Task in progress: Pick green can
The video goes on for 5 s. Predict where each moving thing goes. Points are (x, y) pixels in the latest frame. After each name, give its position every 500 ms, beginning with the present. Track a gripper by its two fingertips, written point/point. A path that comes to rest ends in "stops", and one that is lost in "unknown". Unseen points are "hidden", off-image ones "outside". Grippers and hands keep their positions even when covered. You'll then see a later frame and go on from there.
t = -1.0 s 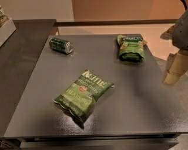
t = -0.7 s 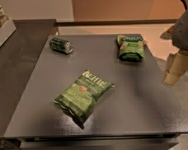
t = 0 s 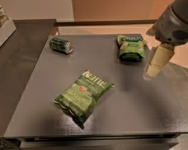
robot gripper: (148, 79)/(147, 33) (125, 72)/(130, 30) (105, 66)/(115, 28) (90, 62)/(102, 28) (76, 58)/(89, 28) (67, 56)/(80, 29) (63, 54)/(75, 30) (57, 55)/(70, 33) (53, 55)/(66, 35) (54, 54)/(65, 37) (60, 51)/(64, 41)

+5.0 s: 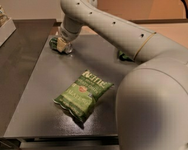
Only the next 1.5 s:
green can: (61, 45) (61, 44) (61, 40) (60, 35)
robot gripper: (60, 51)/(64, 41) (60, 50)/(65, 40) (60, 46)/(64, 35) (59, 42)/(64, 31)

